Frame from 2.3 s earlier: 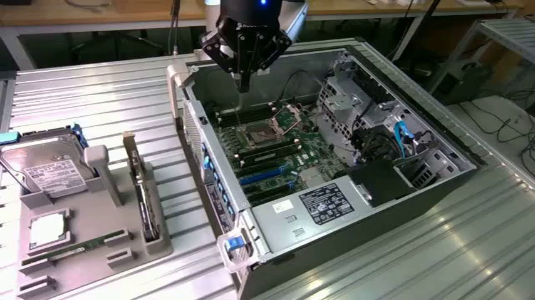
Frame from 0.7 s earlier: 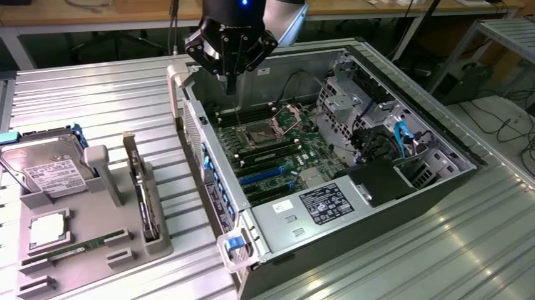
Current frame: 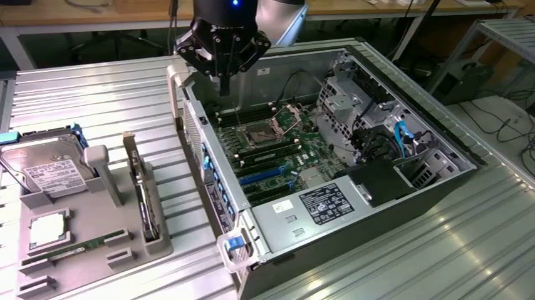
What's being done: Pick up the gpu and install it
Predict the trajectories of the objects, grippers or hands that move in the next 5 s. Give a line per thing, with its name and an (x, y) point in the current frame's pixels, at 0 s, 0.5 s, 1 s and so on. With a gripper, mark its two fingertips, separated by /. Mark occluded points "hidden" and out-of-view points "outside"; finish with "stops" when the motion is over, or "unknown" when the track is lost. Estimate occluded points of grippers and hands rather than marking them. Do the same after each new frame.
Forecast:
gripper: (224, 92)/(224, 92) (220, 92)/(219, 92) (209, 94)/(208, 94) (179, 99)/(179, 99) (175, 100)/(174, 100) (170, 101)/(169, 101) (165, 102)/(165, 102) (161, 102)/(160, 102) (157, 103)/(156, 103) (152, 104)/(152, 104) (148, 104)/(147, 104)

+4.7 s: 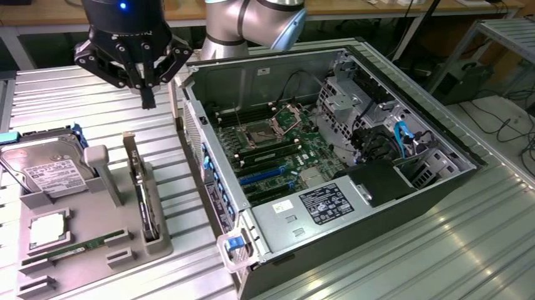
gripper: (150, 104)/(150, 104) (147, 105)/(146, 105) (141, 106)/(140, 106) (136, 106)/(136, 106) (131, 107)/(131, 107) (126, 108)/(125, 108) (123, 111)/(122, 111) (122, 116)/(122, 117) (122, 122)/(121, 122) (121, 127)/(120, 127) (120, 132)/(120, 133)

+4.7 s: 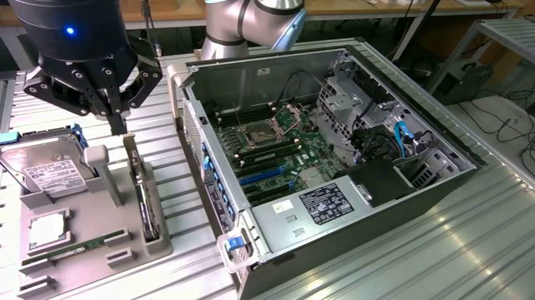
gripper: (121, 129)/(120, 129) (120, 134)/(119, 134) (120, 134)/(119, 134) (120, 134)/(119, 134) (121, 134)/(118, 134) (134, 131)/(104, 136) (140, 129)/(97, 137) (141, 131)/(98, 139) (142, 135)/(100, 143) stops

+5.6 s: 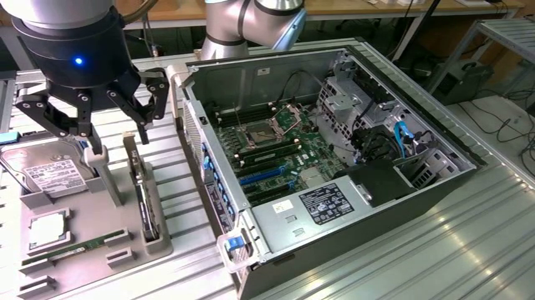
gripper: (143, 140)/(102, 148) (143, 141)/(102, 150) (144, 143)/(103, 152) (144, 144)/(103, 154) (144, 146)/(104, 156) (144, 147)/(104, 158) (145, 151)/(106, 162) (146, 155)/(107, 166) (147, 158)/(108, 169) (148, 163)/(110, 174) (149, 166)/(111, 178)

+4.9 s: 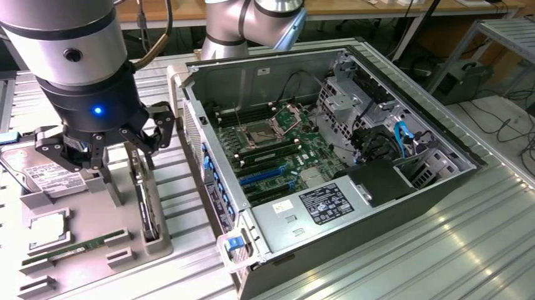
gripper: (149, 165)/(111, 177) (150, 170)/(112, 182) (151, 175)/(113, 187) (153, 180)/(115, 192) (154, 184)/(117, 196) (155, 188)/(118, 200) (156, 191)/(119, 203) (157, 194)/(120, 206) (157, 197)/(121, 209) stops

